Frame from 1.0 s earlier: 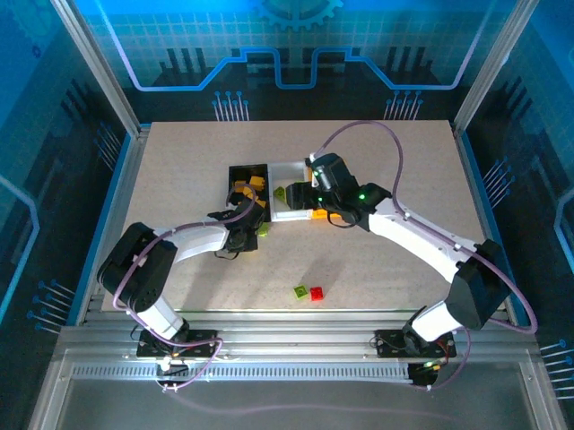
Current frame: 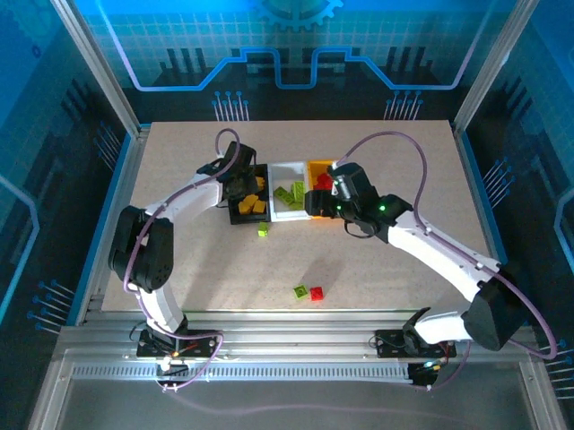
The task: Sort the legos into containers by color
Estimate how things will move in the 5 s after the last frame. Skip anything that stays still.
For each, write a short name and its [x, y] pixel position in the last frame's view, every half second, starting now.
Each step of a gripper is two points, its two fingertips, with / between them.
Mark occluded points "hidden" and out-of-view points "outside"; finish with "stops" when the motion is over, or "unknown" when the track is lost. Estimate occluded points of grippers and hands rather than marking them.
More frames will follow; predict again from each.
green lego brick: [263, 229] [263, 229] [263, 229] hidden hidden hidden hidden hidden [280, 204] stops
robot's left gripper: [240, 188]/[249, 185] [282, 173]/[295, 172] [272, 184]/[298, 182] [259, 241]/[278, 242] [254, 231]/[268, 232] [264, 230]/[272, 231] [286, 183]/[295, 183] [281, 181]/[303, 181] [281, 245]/[308, 255] [283, 289]/[304, 304] [288, 281]/[305, 294]
robot's right gripper: [310, 199]/[333, 199] [323, 201]/[346, 203] [330, 199]/[353, 202] [330, 201]/[353, 204] [331, 200]/[354, 203] [335, 199]/[358, 202] [342, 202]/[365, 207] [345, 203]/[368, 208] [345, 210]/[368, 215] stops

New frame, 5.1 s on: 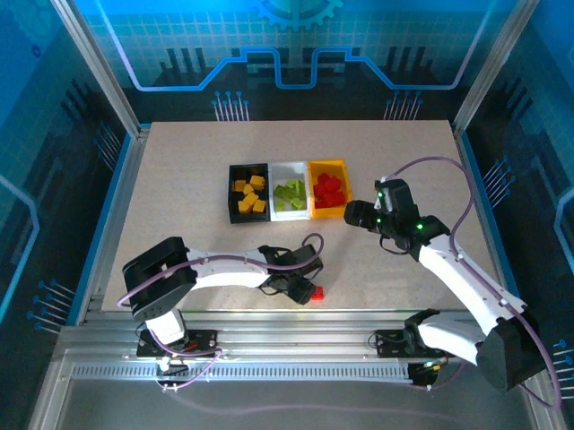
red lego brick: [317, 293] [317, 293] [317, 293] [317, 293] [317, 293] hidden hidden hidden hidden [320, 184] [320, 184]
robot's left gripper: [291, 282]/[305, 293] [292, 271]/[301, 277] [294, 187]/[304, 188] [284, 178]/[300, 179] [278, 172]/[310, 172] [242, 223]/[274, 222] [228, 235]/[260, 232] [224, 248]/[256, 243] [225, 248]/[257, 242] [223, 236]/[255, 232] [196, 199]/[231, 192]
robot's right gripper: [350, 210]/[373, 216] [353, 210]/[376, 216] [357, 209]/[379, 216] [348, 216]/[370, 221] [310, 274]/[331, 267] [312, 297]/[329, 288] [319, 286]/[328, 282] [325, 206]/[335, 205] [314, 175]/[329, 175] [321, 165]/[345, 166] [348, 186]/[380, 191]

